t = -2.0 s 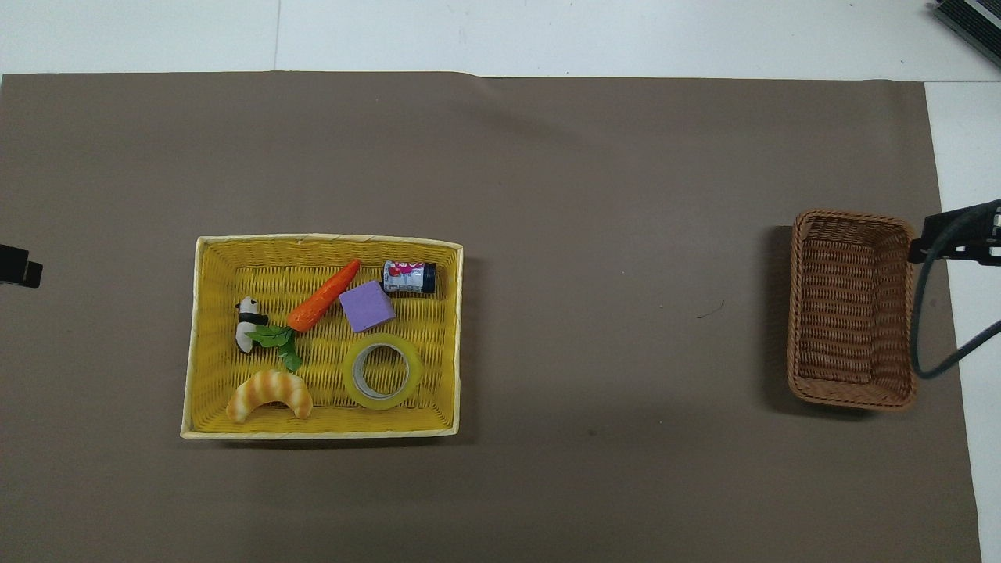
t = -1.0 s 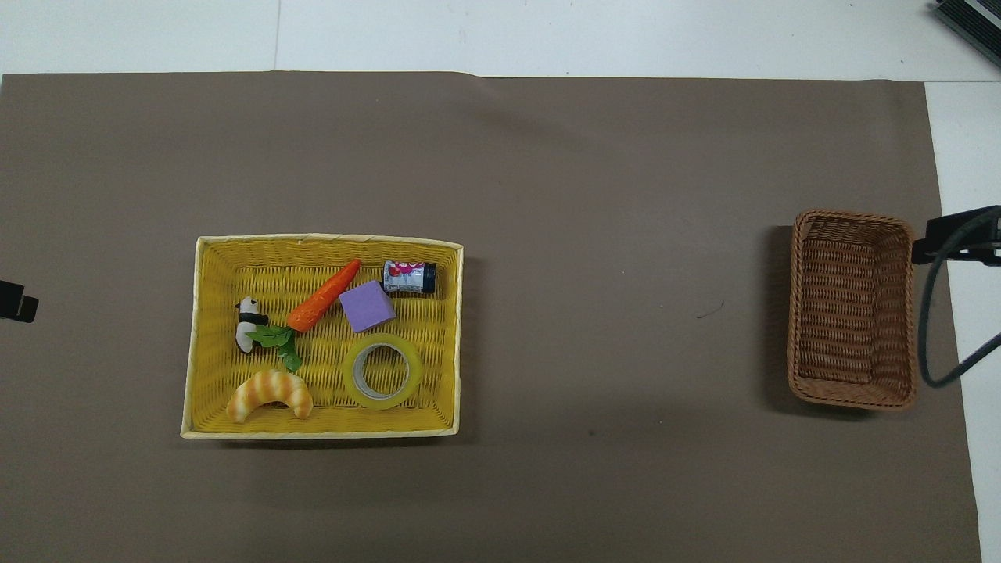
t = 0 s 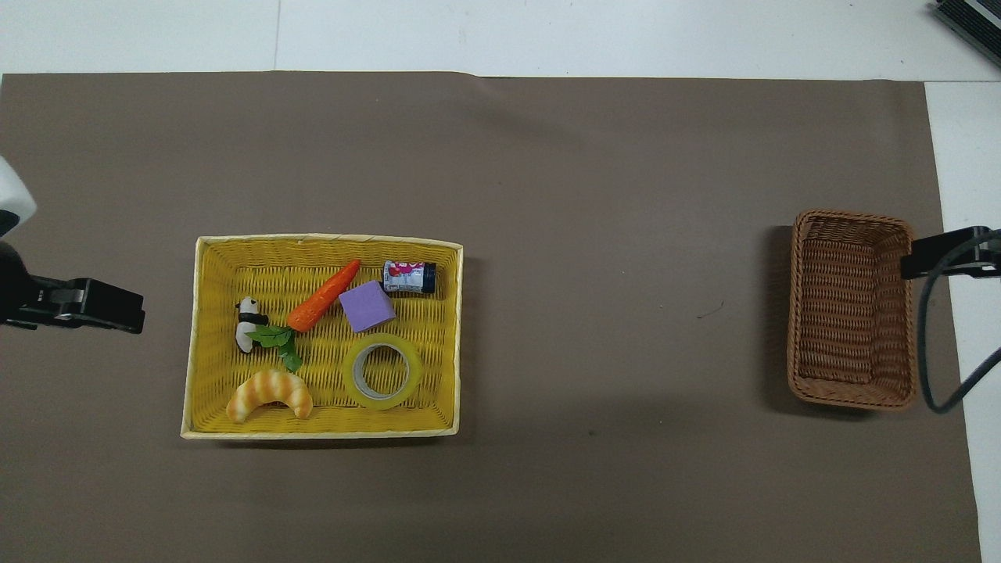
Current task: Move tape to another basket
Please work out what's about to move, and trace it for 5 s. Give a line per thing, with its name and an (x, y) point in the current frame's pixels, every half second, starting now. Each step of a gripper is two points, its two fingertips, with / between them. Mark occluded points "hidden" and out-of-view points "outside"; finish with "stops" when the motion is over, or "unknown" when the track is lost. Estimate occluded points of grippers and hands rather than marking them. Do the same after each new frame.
yellow tape roll: (382, 371) (382, 371) (382, 371) (382, 371) (382, 371) (382, 371) (382, 371) (382, 367) (384, 359) (389, 344) (397, 321)
robot's left gripper: (136, 321)/(36, 318) (205, 330)/(103, 335) (241, 325)/(149, 333) (280, 325)/(203, 333) (301, 333)/(232, 343) (345, 347)/(284, 355) (387, 368)/(331, 375) (367, 372)/(353, 374) (364, 362)/(351, 364) (338, 336)/(323, 339) (355, 323)/(339, 327)
robot's right gripper: outside/(913, 268) outside/(912, 271) outside/(912, 271) outside/(912, 271) outside/(912, 271) outside/(912, 271) outside/(912, 271) outside/(912, 271) outside/(912, 271) (989, 275)/(894, 273) (845, 296)/(773, 279)

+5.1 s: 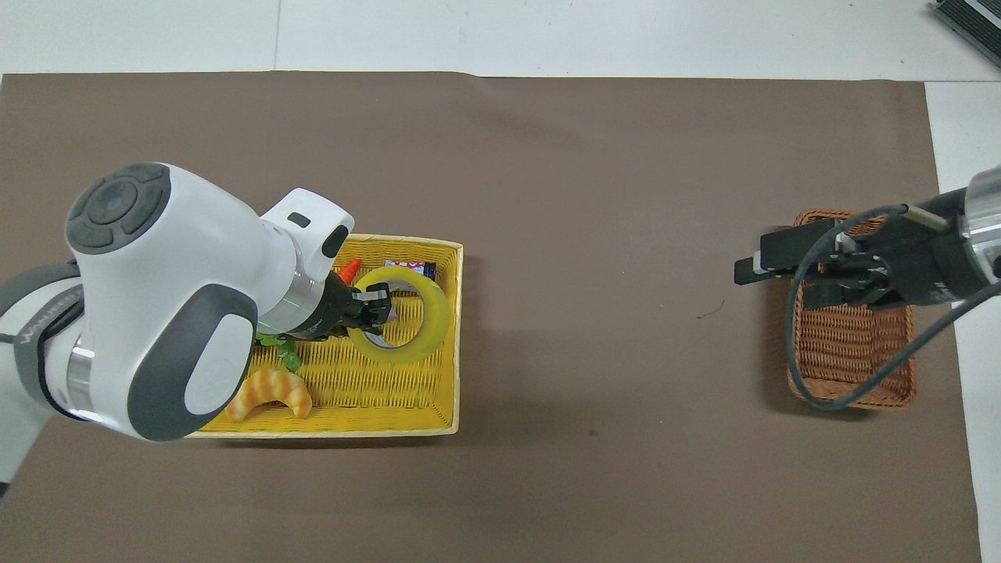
yellow tape roll: (399, 316) (459, 316) (569, 340) (607, 333) (615, 332) (623, 325) (721, 304) (841, 297) (871, 293) (852, 284) (847, 287)
robot's left gripper: (371, 325)/(356, 329) (474, 329)/(459, 335) (565, 343)/(550, 350) (586, 341)/(570, 348) (591, 343)/(576, 349) (598, 306)/(556, 332) (574, 260)/(523, 312) (462, 237)/(415, 289) (344, 226)/(295, 272) (260, 217)/(204, 253) (199, 230)/(130, 241)
robot's right gripper: (810, 298)/(745, 275) (656, 295)/(609, 267) (614, 299)/(575, 285) (636, 313)/(604, 297) (631, 309)/(612, 299) (673, 295)/(658, 281) (790, 286)/(785, 279) (853, 299)/(843, 297) (858, 294)/(847, 297) (835, 291)/(823, 296) (835, 298)/(824, 303)

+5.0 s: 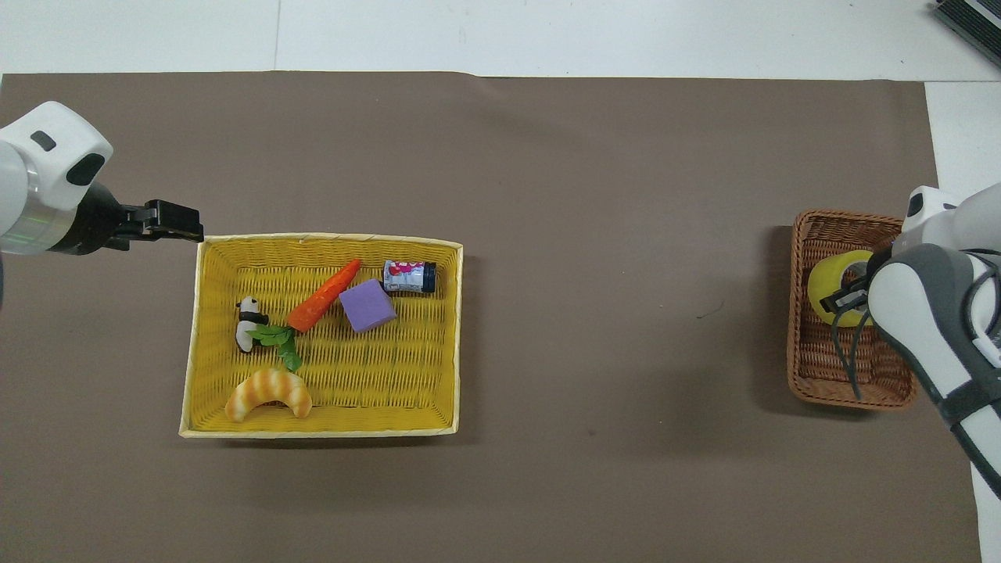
robot's left gripper: (197, 231)/(128, 241) (162, 230)/(84, 224) (121, 236)/(33, 228) (114, 236)/(25, 228) (106, 235)/(17, 229) stops
robot's right gripper: (834, 298)/(823, 304) (854, 285)/(813, 304) (859, 251)/(796, 259) (821, 266)/(745, 259) (950, 276)/(854, 255) (974, 323)/(876, 300) (987, 294)/(887, 283) (990, 292)/(891, 284) outside/(902, 288) outside/(903, 288) outside/(916, 287)

